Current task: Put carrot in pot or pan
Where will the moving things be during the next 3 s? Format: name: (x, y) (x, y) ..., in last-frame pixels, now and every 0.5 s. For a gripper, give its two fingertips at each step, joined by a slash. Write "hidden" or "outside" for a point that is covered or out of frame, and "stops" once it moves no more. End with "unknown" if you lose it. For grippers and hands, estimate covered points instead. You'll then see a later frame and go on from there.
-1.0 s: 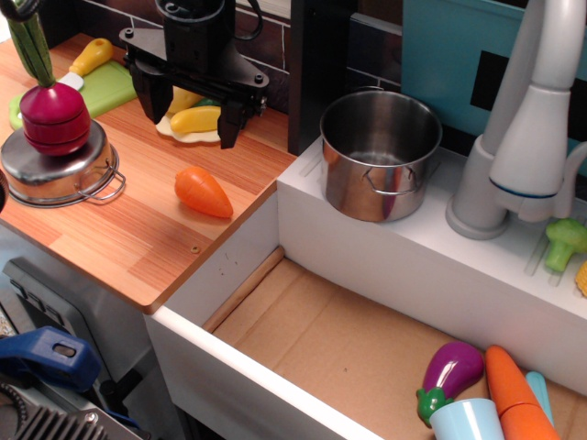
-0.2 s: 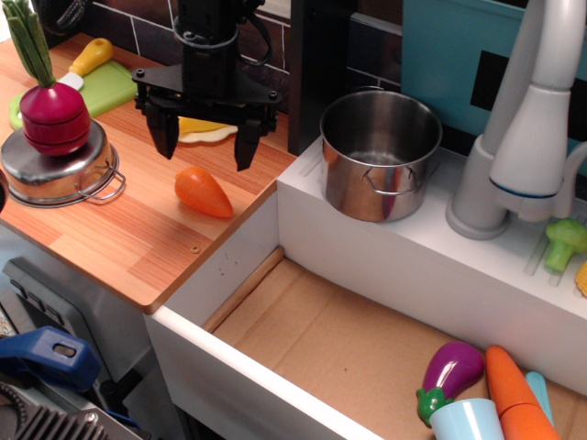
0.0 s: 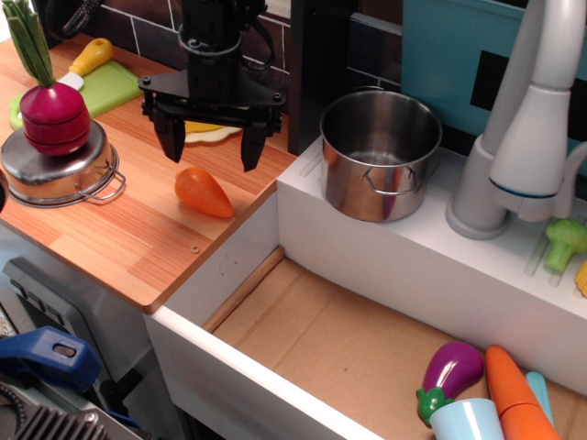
small orange toy carrot: (203, 192) (204, 193) (205, 194) (211, 194) (230, 132) (295, 108) (360, 92)
black robot gripper: (176, 162)/(248, 171) (174, 184)/(244, 189) (172, 207)/(240, 210) (185, 208)/(238, 211) (203, 146)/(256, 153) (266, 117)/(321, 129) (329, 100)/(385, 109)

